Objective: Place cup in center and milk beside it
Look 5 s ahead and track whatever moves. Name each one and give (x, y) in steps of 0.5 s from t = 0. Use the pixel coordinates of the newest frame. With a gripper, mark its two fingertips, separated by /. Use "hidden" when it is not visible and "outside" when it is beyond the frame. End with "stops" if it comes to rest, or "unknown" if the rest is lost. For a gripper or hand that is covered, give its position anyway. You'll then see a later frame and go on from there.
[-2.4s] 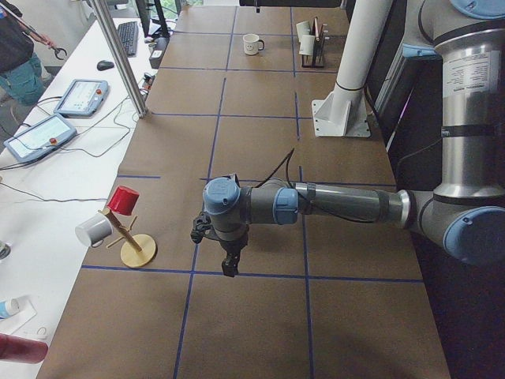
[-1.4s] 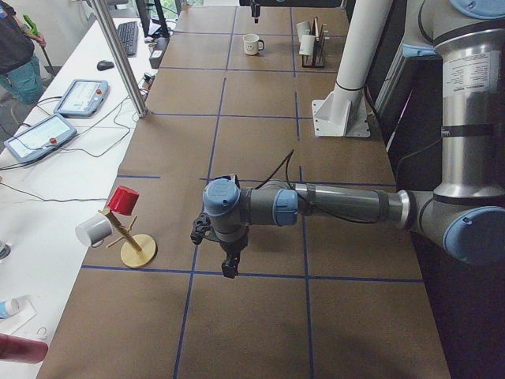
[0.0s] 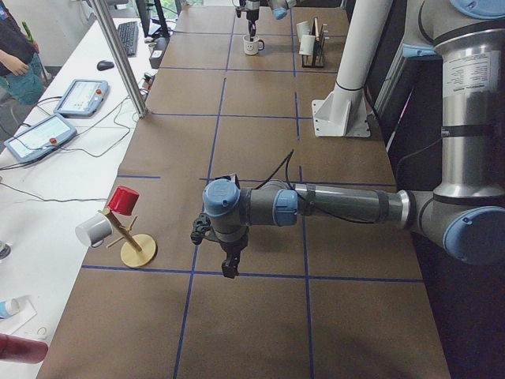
white mug with black handle: (252, 44) (248, 48) (241, 69) (235, 90) (236, 99) (237, 105) stops
left gripper: (229, 277)/(232, 271) (229, 277)/(232, 271) (228, 276)/(232, 270) (228, 275)/(231, 268) (228, 274)/(231, 267) (223, 268)/(227, 262) (207, 251)/(211, 245) (198, 232)/(202, 227) (202, 211)/(206, 206) (205, 189)/(209, 184) (214, 186)/(216, 180)
right gripper: (252, 40)/(252, 37) (246, 43)/(246, 40) (239, 64)/(239, 61) (234, 84)/(234, 80) (235, 94)/(235, 90) (234, 93)/(234, 89) (229, 70)/(229, 66) (226, 54)/(226, 51) outside outside outside

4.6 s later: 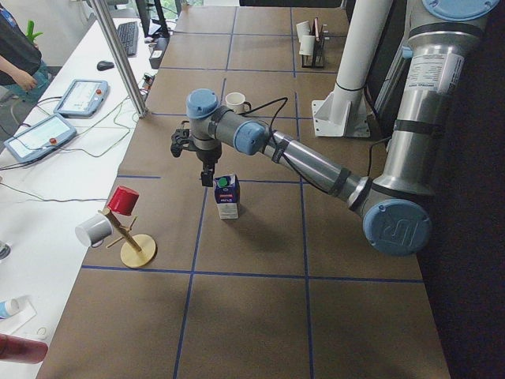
blue and white milk carton: (227, 197) (227, 197) (227, 195) (226, 192) (224, 188) (227, 150) (231, 122) (236, 110) stops
left gripper: (206, 186)/(209, 182) (215, 185)/(217, 180) (221, 184)/(222, 177) (220, 181)/(221, 174) (219, 177)/(220, 171) (222, 139)/(223, 134) (227, 111)/(228, 106) (233, 99)/(233, 95) (227, 101)/(226, 96) (217, 106)/(215, 101) (207, 141)/(204, 136)

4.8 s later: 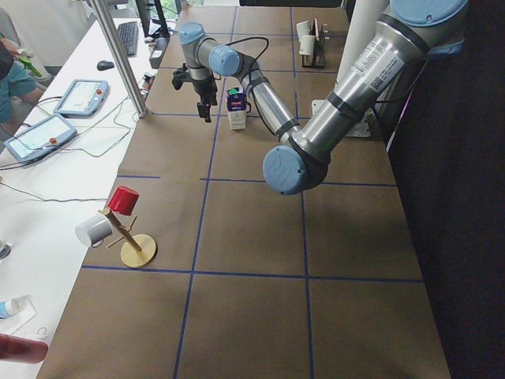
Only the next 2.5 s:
left gripper: (208, 122)/(204, 117) (207, 182)/(206, 176) (208, 239)/(211, 234) (236, 275)/(239, 269) (239, 278)/(242, 272) (241, 279)/(244, 273)

